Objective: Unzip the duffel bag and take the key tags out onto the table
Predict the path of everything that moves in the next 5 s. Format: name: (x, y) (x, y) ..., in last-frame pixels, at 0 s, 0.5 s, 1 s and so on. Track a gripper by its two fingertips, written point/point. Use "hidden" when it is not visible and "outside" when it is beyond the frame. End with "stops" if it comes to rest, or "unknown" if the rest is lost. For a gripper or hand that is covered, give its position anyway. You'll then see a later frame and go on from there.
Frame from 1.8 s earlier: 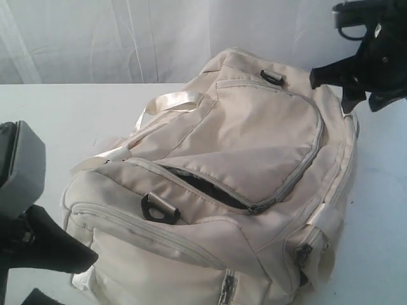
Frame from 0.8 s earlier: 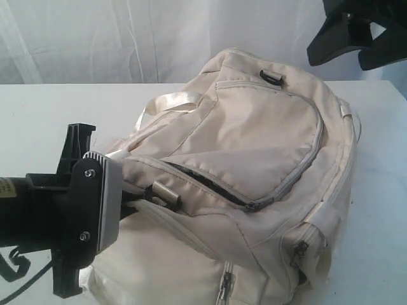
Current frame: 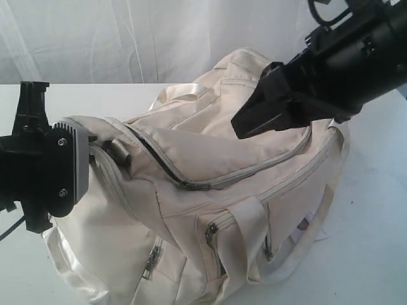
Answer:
left gripper: (97, 139)/(95, 155) (118, 176)/(116, 222) (121, 177)/(123, 220) (123, 177)/(125, 219) (123, 178)/(126, 219) (124, 178)/(127, 219) (124, 177)/(127, 219) (131, 182)/(133, 232) (157, 182)/(161, 226) (167, 199)/(168, 209) (140, 186)/(142, 196)
right gripper: (238, 137)/(268, 128) (194, 206)/(213, 207) (197, 184)/(215, 191) (196, 187)/(212, 193) (194, 197)/(209, 199) (193, 204)/(206, 205) (196, 201)/(205, 202) (211, 189)/(219, 191) (218, 180)/(225, 182) (222, 181)/(229, 183) (225, 176)/(232, 179)

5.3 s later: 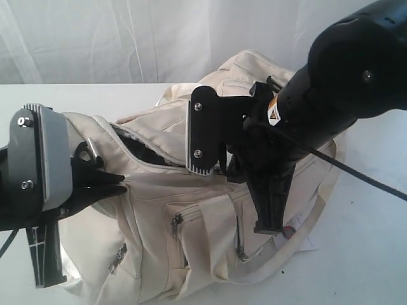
beige duffel bag: (194, 180) (186, 178) (180, 177) (174, 172) (172, 172) (172, 175) stops
left gripper: (125, 178)/(127, 189) (102, 178)/(105, 189) (90, 176)/(93, 186) (57, 150)/(60, 159) (48, 140)/(46, 149) (57, 99)/(57, 112) (24, 46)/(50, 72) (34, 70)/(44, 91) (118, 150)/(124, 163) (215, 198)/(229, 203) (221, 200)/(233, 203)
right gripper: (226, 173)/(233, 177) (256, 154)/(263, 158) (323, 119)/(328, 123) (318, 130)/(322, 134) (311, 143)/(315, 146) (310, 143)/(315, 147) (310, 143)/(314, 147) (310, 142)/(314, 146) (309, 140)/(314, 144) (309, 139)/(313, 143) (305, 134)/(310, 138)

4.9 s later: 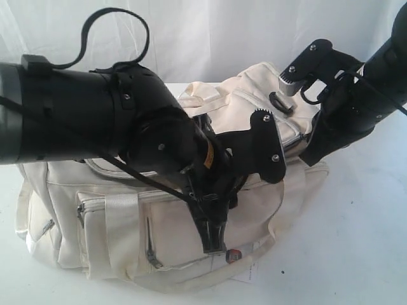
beige duffel bag: (172, 175) (169, 177) (166, 179) (164, 182) (163, 184) (161, 185) (160, 186) (162, 186) (165, 184) stops
left gripper: (221, 198)/(234, 201) (219, 208)/(227, 210) (209, 224)/(216, 226) (202, 235)/(210, 236) (203, 239)/(211, 240) (202, 237)/(210, 239) (199, 244)/(207, 246) (186, 251)/(203, 252) (164, 241)/(203, 240) (113, 169)/(160, 165) (47, 133)/(82, 129)
right gripper: (307, 136)/(312, 140) (298, 128)/(302, 132) (292, 114)/(297, 118) (280, 96)/(285, 100) (268, 86)/(273, 89) (256, 84)/(262, 87) (250, 73)/(260, 76) (263, 50)/(279, 50) (298, 37)/(317, 28) (297, 46)/(329, 34) (275, 71)/(310, 61)

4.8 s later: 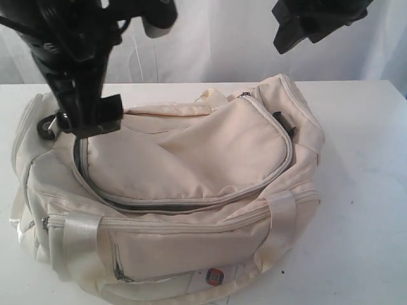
beige duffel bag: (165, 183) (165, 183) (165, 183) (165, 182) (166, 179) (166, 174) (167, 172) (167, 171) (166, 172) stops
left gripper: (66, 128)/(114, 122) (19, 139)/(33, 140) outside (34, 156)/(20, 164) (71, 153)/(60, 163) (133, 150)/(127, 161) (166, 132)/(166, 142) (142, 97)/(150, 106) (122, 80)/(123, 90) (146, 89)/(146, 109) (176, 102)/(189, 137)
right gripper: (280, 53)/(314, 42) (269, 99)/(304, 90) (257, 131)/(293, 127) (232, 96)/(249, 98) (223, 48)/(227, 52) (231, 18)/(236, 20) (235, 0)/(240, 1) (232, 0)/(237, 2) (229, 7)/(245, 11) (230, 16)/(262, 22) (230, 15)/(263, 20)

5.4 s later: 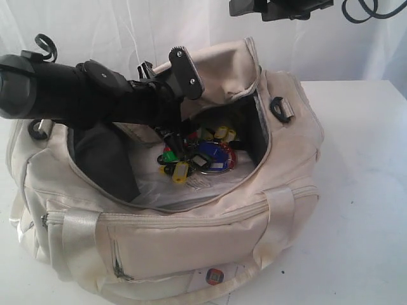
bunch of colourful key tags: (198, 153) (198, 153) (198, 153) (198, 153) (198, 153) (198, 153) (198, 153) (198, 153) (197, 154) (193, 149) (182, 119)
left gripper: (186, 95)/(198, 127) (170, 83)/(177, 107) (135, 74)/(139, 98) (107, 53)/(106, 66) (76, 66)/(70, 78) (56, 92)/(49, 104) (36, 118)/(28, 130) (25, 132)/(17, 144) (29, 129)/(21, 141) stops
right gripper: (230, 15)/(263, 20) (230, 15)/(263, 20) (231, 17)/(264, 21) (239, 27)/(271, 28) (245, 45)/(269, 43) (224, 82)/(245, 78) (203, 118)/(222, 114) (192, 151)/(209, 144) (194, 174)/(211, 162) (189, 162)/(199, 156) (179, 105)/(189, 103)

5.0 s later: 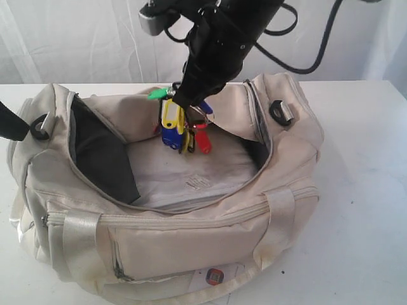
bunch of colourful key tags: (182, 119) (279, 28) (346, 73) (351, 147) (340, 178) (337, 196) (335, 203) stops
left gripper: (29, 128)/(23, 140) (36, 124)/(29, 134) (42, 120)/(36, 131) (45, 118)/(38, 130) (45, 118)/(38, 130) (45, 118)/(38, 130) outside outside outside outside outside
right gripper: (179, 105)/(189, 103) (277, 6)/(286, 6) (342, 51)/(353, 50) (344, 119)/(355, 119) (342, 129)/(353, 127) (349, 123)/(362, 117) outside outside outside outside outside

